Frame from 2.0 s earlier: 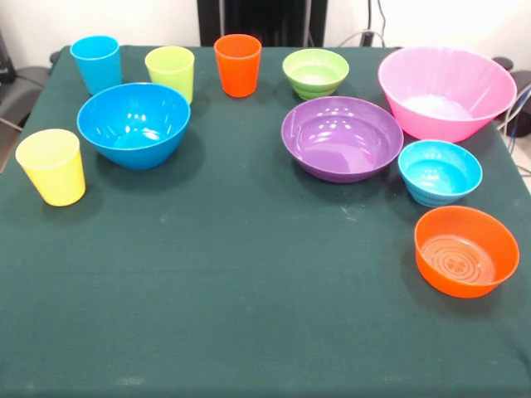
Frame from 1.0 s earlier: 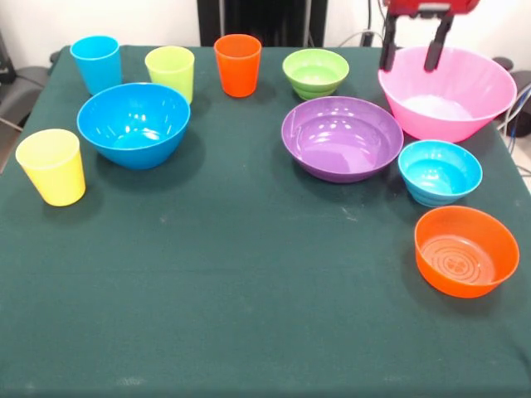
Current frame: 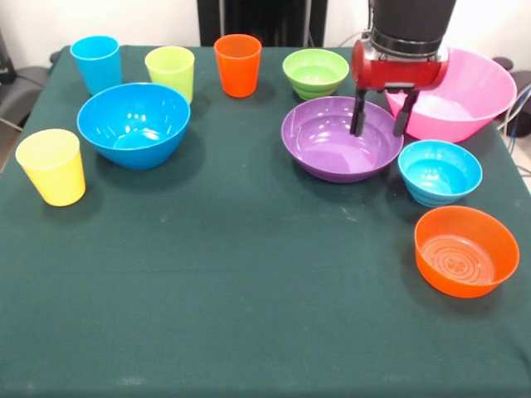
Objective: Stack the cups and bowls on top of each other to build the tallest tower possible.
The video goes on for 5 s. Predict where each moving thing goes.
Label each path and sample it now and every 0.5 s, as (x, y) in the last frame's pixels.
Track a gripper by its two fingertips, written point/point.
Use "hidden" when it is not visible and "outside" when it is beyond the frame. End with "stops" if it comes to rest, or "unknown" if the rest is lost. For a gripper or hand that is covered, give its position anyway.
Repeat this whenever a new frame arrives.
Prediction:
robot gripper: (355, 135)/(397, 136) (353, 151)/(395, 152) (358, 165)/(400, 164) (379, 175)/(419, 172) (394, 179)/(433, 176) (394, 191)/(433, 188) (389, 202)/(428, 197) (393, 201)/(432, 196) (400, 198)/(438, 193) (398, 197)/(436, 192) (390, 196)/(429, 190)

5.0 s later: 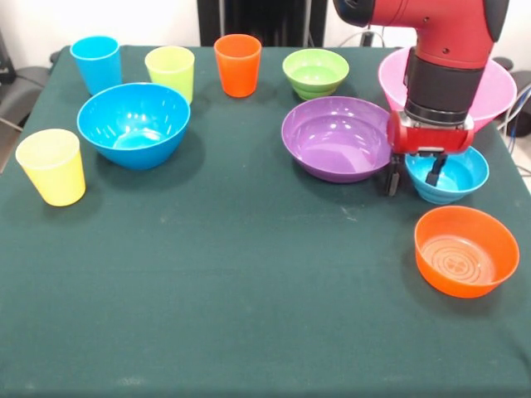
small light blue bowl: (446, 170) (445, 176) (447, 178) (447, 178) (446, 179) (446, 180) (446, 185) (442, 191) (441, 193) (441, 199) (443, 210)
orange bowl: (466, 251) (466, 251) (466, 251) (466, 251) (466, 251) (466, 252) (469, 258) (470, 269) (471, 271) (473, 276) (479, 291)
robot gripper: (390, 196)/(429, 190) (397, 195)/(418, 189) (399, 194)/(419, 188) (399, 193)/(419, 188) (397, 195)/(417, 189) (397, 195)/(417, 189) (400, 197)/(417, 192) (396, 201)/(413, 195) (394, 204)/(412, 198) (395, 211)/(412, 204) (394, 224)/(413, 217)

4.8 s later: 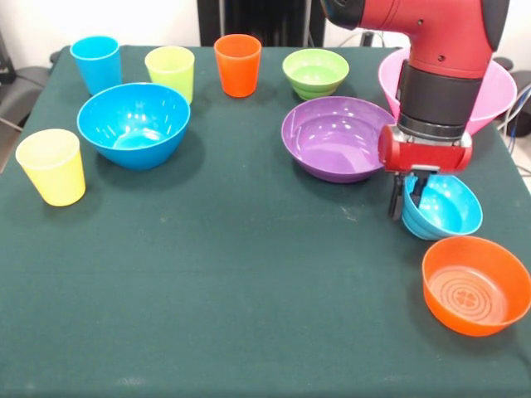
small light blue bowl: (442, 206) (444, 218) (438, 225) (432, 232) (429, 234) (415, 238) (397, 242) (368, 249) (346, 261) (336, 276) (332, 286)
orange bowl: (476, 285) (482, 300) (484, 307) (486, 312) stops
robot gripper: (394, 219)/(412, 212) (395, 231)/(413, 224) (382, 237)/(412, 236) (369, 243)/(411, 245) (366, 245)/(408, 248) (352, 249)/(395, 253) (335, 253)/(378, 257) (305, 258)/(349, 265) (284, 270)/(329, 277) (272, 286)/(319, 293) (266, 297)/(314, 303)

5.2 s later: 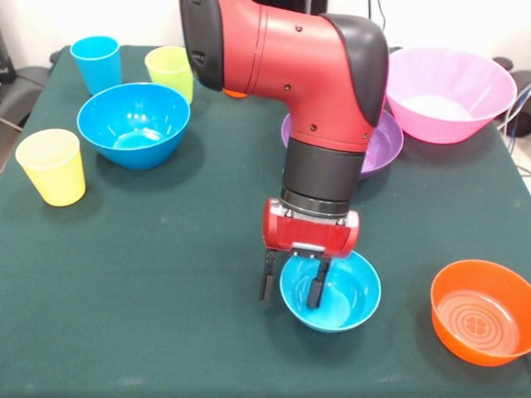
small light blue bowl: (330, 289) (319, 297) (318, 297) (309, 295) (293, 291) (283, 289) stops
robot gripper: (264, 301)/(312, 308) (252, 308)/(301, 315) (251, 308)/(300, 315) (239, 304)/(288, 311) (223, 299)/(271, 306) (213, 298)/(262, 304) (214, 296)/(263, 303) (220, 284)/(269, 291) (231, 271)/(281, 277) (244, 262)/(295, 267) (256, 250)/(310, 255)

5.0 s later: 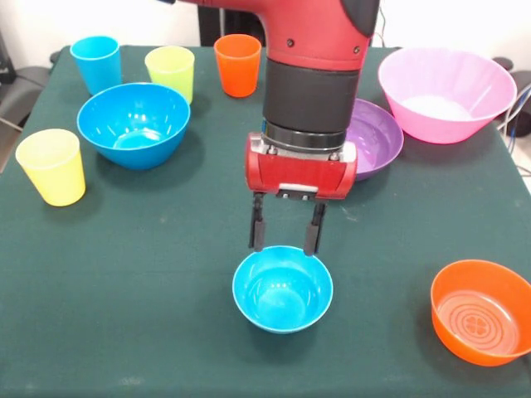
robot gripper: (256, 250)/(310, 255) (270, 232)/(326, 235) (282, 218)/(336, 221) (303, 211)/(355, 213) (333, 208)/(383, 208) (366, 204)/(414, 204) (400, 204)/(451, 204) (420, 209)/(474, 209) (422, 231)/(482, 232) (424, 278)/(486, 280) (415, 312)/(474, 314)

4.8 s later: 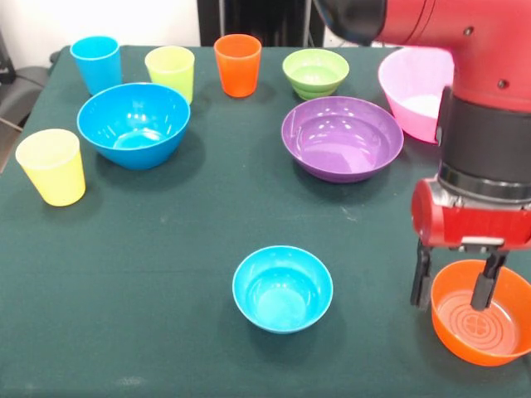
orange bowl: (486, 313) (486, 313) (486, 313) (486, 313) (486, 313) (489, 312) (494, 311) (504, 317) (510, 321) (509, 316) (501, 287)
robot gripper: (418, 307)/(479, 309) (410, 320)/(468, 322) (406, 323)/(463, 325) (403, 324)/(458, 327) (401, 328)/(451, 329) (407, 327)/(454, 329) (420, 325)/(456, 327) (439, 329)/(459, 324) (446, 329)/(466, 324) (444, 323)/(466, 317) (440, 293)/(461, 287)

